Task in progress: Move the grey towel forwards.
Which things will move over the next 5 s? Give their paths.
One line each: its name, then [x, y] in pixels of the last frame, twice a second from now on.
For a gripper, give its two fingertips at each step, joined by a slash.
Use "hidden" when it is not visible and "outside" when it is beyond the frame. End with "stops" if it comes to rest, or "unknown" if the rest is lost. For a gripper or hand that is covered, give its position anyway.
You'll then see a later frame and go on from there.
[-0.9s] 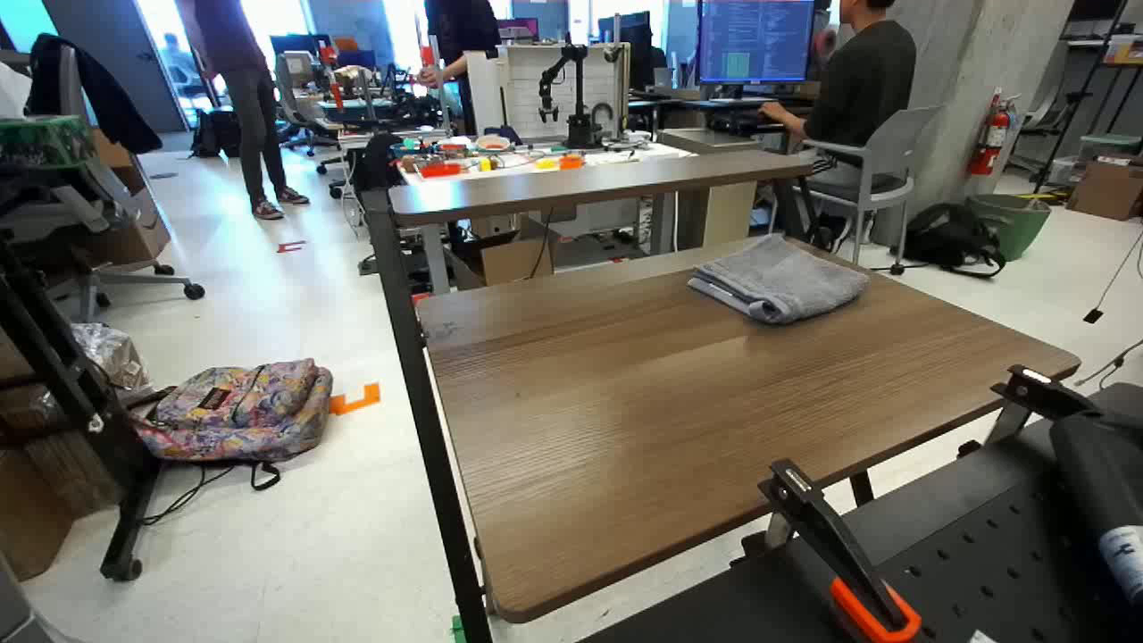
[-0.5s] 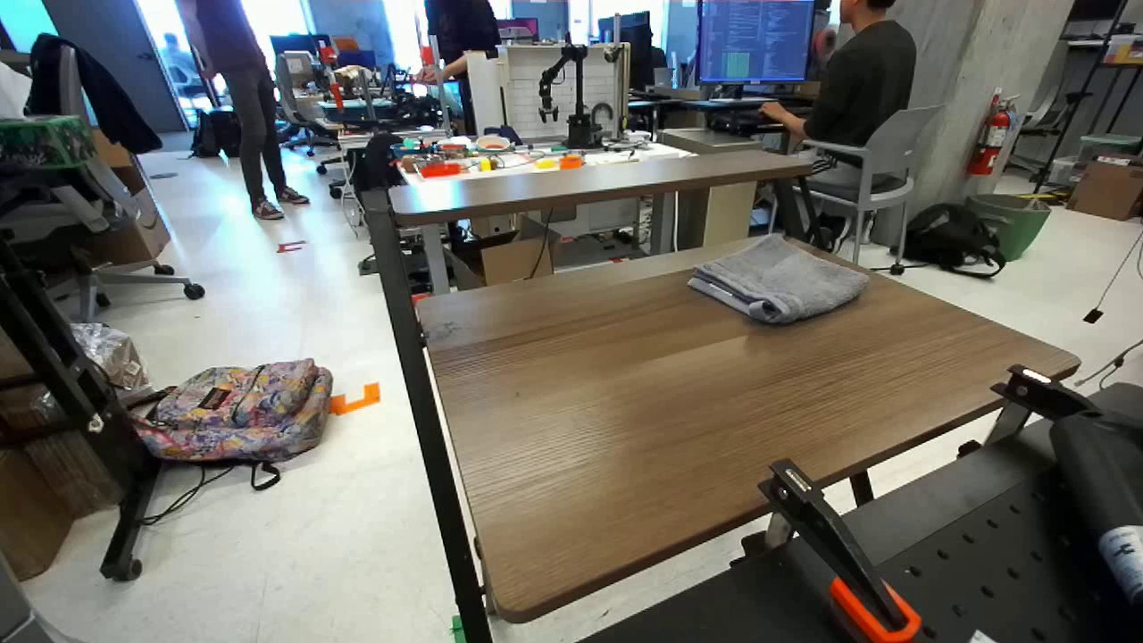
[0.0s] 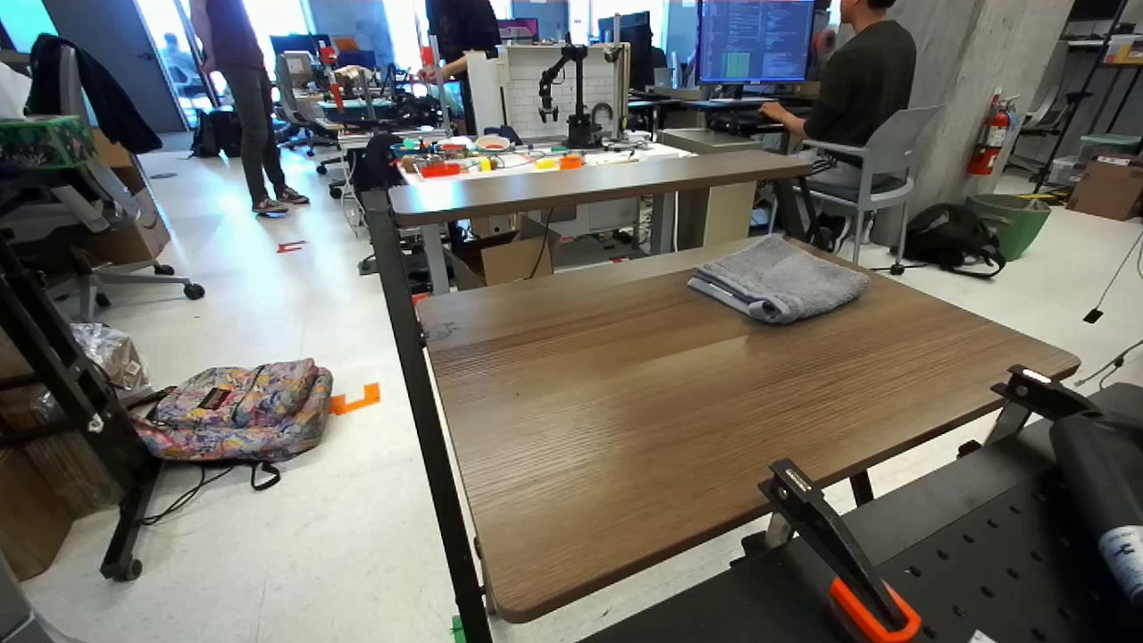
folded grey towel: [779, 280] [779, 280] [779, 280] [779, 280] [779, 280] [779, 280] [779, 280] [779, 282] [780, 289] [784, 318] [789, 357]
gripper: outside outside [894, 35]/[793, 69] [838, 92]/[749, 121] [829, 168]/[753, 190] [829, 218]/[758, 234] [823, 249]/[754, 257] [833, 270]/[764, 277] [835, 283]/[766, 290] [839, 315]/[767, 325] [858, 358]/[777, 373]

